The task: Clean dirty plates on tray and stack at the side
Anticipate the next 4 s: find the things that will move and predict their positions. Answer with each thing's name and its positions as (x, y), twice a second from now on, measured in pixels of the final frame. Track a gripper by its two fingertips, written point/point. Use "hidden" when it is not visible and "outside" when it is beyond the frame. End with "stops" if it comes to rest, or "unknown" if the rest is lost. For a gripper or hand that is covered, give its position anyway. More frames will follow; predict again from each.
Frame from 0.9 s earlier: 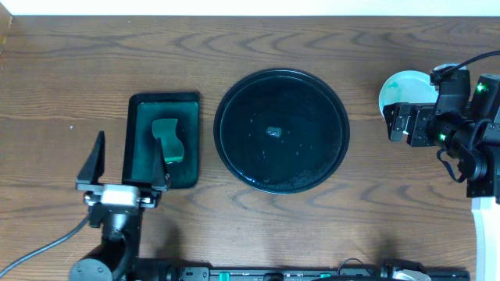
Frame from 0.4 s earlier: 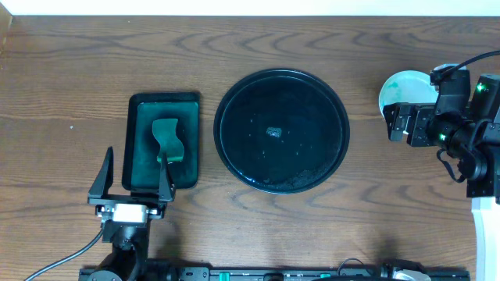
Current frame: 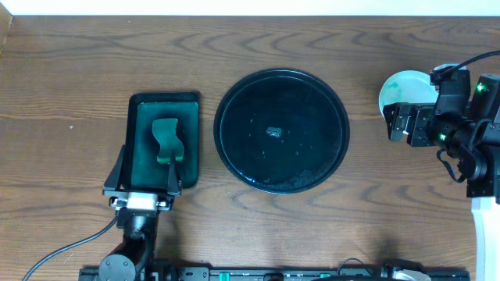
robot's left gripper: (126, 146)/(171, 150) (138, 146)/(178, 151) (152, 155)/(186, 161) stops

